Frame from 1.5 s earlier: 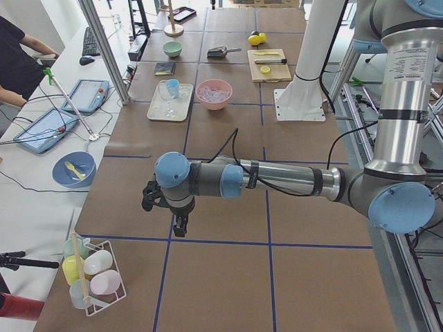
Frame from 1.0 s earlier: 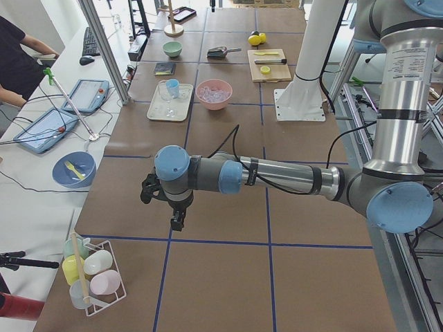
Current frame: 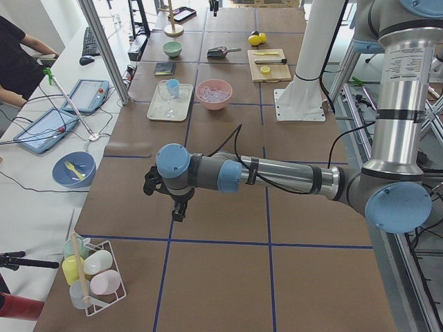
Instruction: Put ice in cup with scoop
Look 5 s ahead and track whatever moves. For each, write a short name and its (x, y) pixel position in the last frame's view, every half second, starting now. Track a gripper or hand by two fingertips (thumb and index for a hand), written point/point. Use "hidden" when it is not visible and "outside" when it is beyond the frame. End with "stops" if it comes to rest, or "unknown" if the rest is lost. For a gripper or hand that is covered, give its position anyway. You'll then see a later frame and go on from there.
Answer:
human hand on the left: (26, 101)/(28, 105) (29, 97)/(31, 101) (32, 92)/(34, 97) (36, 88)/(37, 93) (38, 86)/(39, 90) (38, 85)/(39, 89) (39, 84)/(39, 89) (37, 86)/(38, 90) (33, 91)/(32, 97) stops
robot's left gripper: (182, 213)/(190, 190) (180, 194)/(193, 176) (183, 179)/(198, 163) (186, 173)/(203, 158) (187, 172)/(203, 158) (187, 171)/(203, 158) (189, 155)/(206, 145) (197, 132)/(213, 127) (201, 115)/(218, 114) (205, 112)/(221, 111) (206, 112)/(221, 111)
robot's right gripper: (216, 17)/(213, 11) (219, 25)/(218, 20) (227, 38)/(228, 32) (231, 48)/(232, 43) (234, 55)/(235, 49) (236, 56)/(237, 51) (236, 54)/(236, 52) (236, 51)/(236, 50) (236, 49)/(236, 47) (236, 52)/(235, 50) (237, 54)/(236, 53)

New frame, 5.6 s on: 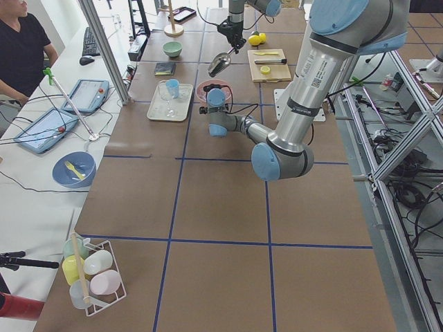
metal scoop: (221, 63) (219, 66) (217, 70) (216, 73) (217, 75) (219, 76) (221, 77) (222, 79) (221, 78) stops
human hand on the left: (28, 99)/(26, 104) (31, 94)/(30, 99) (35, 90)/(35, 95) (37, 87)/(38, 91) (36, 89)/(36, 93) (34, 91)/(35, 95) (34, 92)/(34, 96) stops
robot's right gripper: (237, 53)/(235, 51) (235, 51)/(232, 50) (231, 52)/(228, 51) (227, 56)/(224, 54) (228, 59)/(225, 58) (231, 61)/(228, 60) (233, 65)/(230, 64) stops

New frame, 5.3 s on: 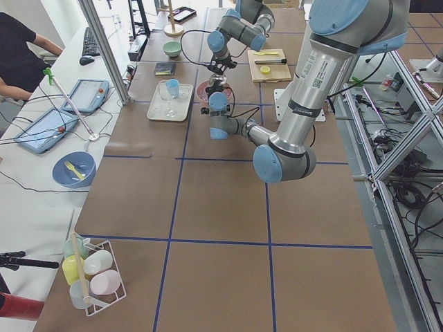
metal scoop: (218, 80) (218, 79) (218, 80) (219, 84) (218, 86) (218, 88) (217, 88) (217, 87) (212, 82) (202, 73) (191, 65)
robot's right gripper: (231, 66)/(228, 65) (230, 62)/(227, 61) (230, 61)/(227, 59) (229, 66)/(226, 65) (229, 71)/(226, 70) (229, 75)/(225, 74) (229, 78)/(226, 77) (230, 80)/(227, 79) (229, 78)/(226, 77) (226, 68)/(223, 67) (214, 58)/(212, 56)

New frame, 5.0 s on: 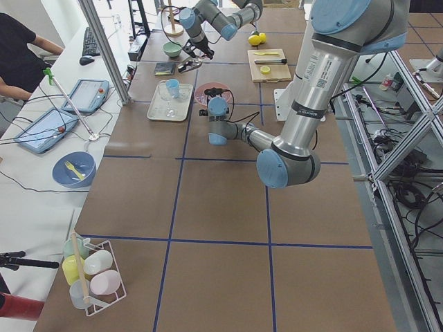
metal scoop: (191, 64) (184, 64) (180, 63) (178, 63) (177, 62) (178, 62) (186, 53) (199, 41) (210, 33) (220, 41) (221, 47)
robot's left gripper: (205, 114)/(221, 113) (204, 115)/(220, 114) (204, 116)/(220, 115) (204, 117)/(221, 116) (206, 120)/(222, 119) (206, 119)/(222, 118) (204, 121)/(220, 120) (199, 125)/(216, 123) (198, 129)/(215, 127) stops
robot's right gripper: (214, 58)/(211, 56) (203, 55)/(201, 53) (200, 45)/(198, 44) (198, 41)/(195, 39) (196, 36)/(193, 35) (196, 38)/(193, 36) (202, 41)/(199, 39) (215, 37)/(213, 35) (233, 35)/(232, 33) (242, 41)/(241, 38) (242, 47)/(241, 45)

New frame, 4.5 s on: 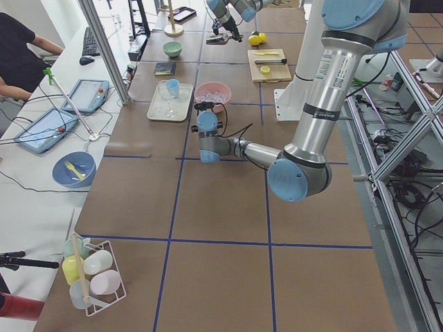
metal scoop: (219, 40) (221, 47) (222, 50) stops
robot's left gripper: (198, 129)/(215, 127) (198, 129)/(215, 127) (198, 129)/(215, 127) (197, 129)/(214, 127) (193, 132)/(211, 129) (177, 154)/(195, 149) (162, 186)/(179, 178) (158, 209)/(173, 195) (165, 214)/(176, 194) (172, 220)/(181, 199) (177, 219)/(185, 196)
robot's right gripper: (242, 40)/(241, 38) (242, 47)/(241, 45) (242, 50)/(242, 48) (243, 52)/(243, 49) (239, 49)/(238, 41) (225, 33)/(227, 25) (220, 26)/(221, 18) (215, 23)/(216, 16) (212, 21)/(213, 14) (211, 18)/(211, 12) (214, 16)/(214, 10)

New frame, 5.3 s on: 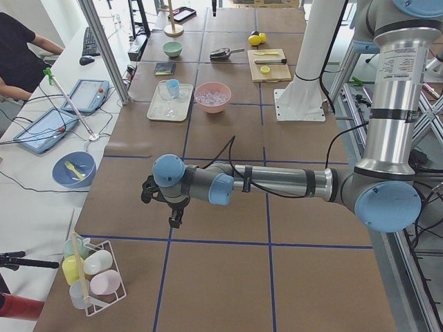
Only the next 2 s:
robot's left gripper: (179, 224)/(186, 201) (180, 235)/(189, 211) (189, 243)/(197, 219) (189, 240)/(197, 215) (188, 238)/(196, 214)

